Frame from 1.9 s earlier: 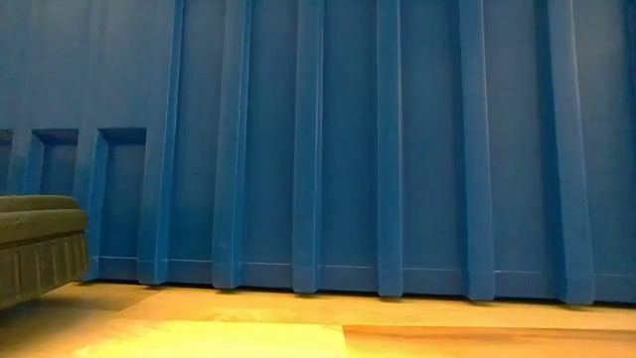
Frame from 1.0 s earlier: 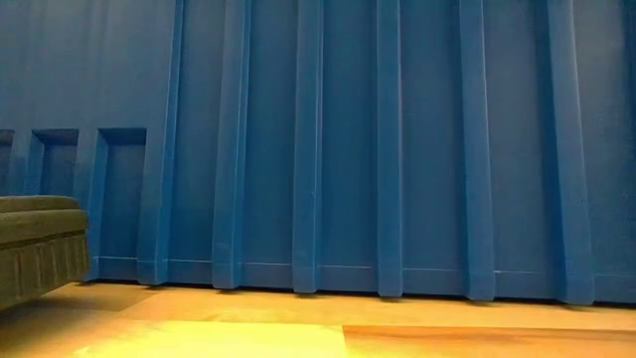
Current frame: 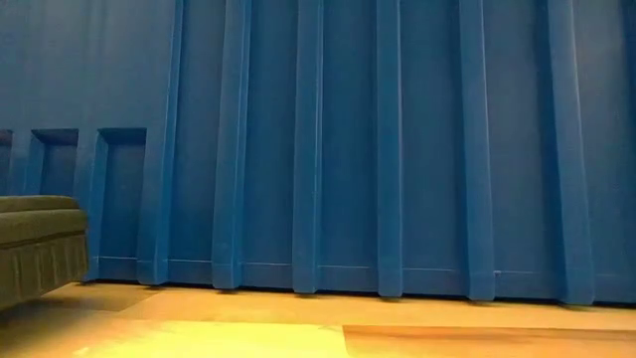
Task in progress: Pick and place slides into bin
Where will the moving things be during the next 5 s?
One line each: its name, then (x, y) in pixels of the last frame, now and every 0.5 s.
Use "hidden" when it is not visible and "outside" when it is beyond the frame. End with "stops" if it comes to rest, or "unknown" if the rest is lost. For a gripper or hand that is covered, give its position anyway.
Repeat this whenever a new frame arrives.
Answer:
blue ribbed plastic bin: (322, 145) (322, 145) (322, 145) (326, 146) (336, 148) stops

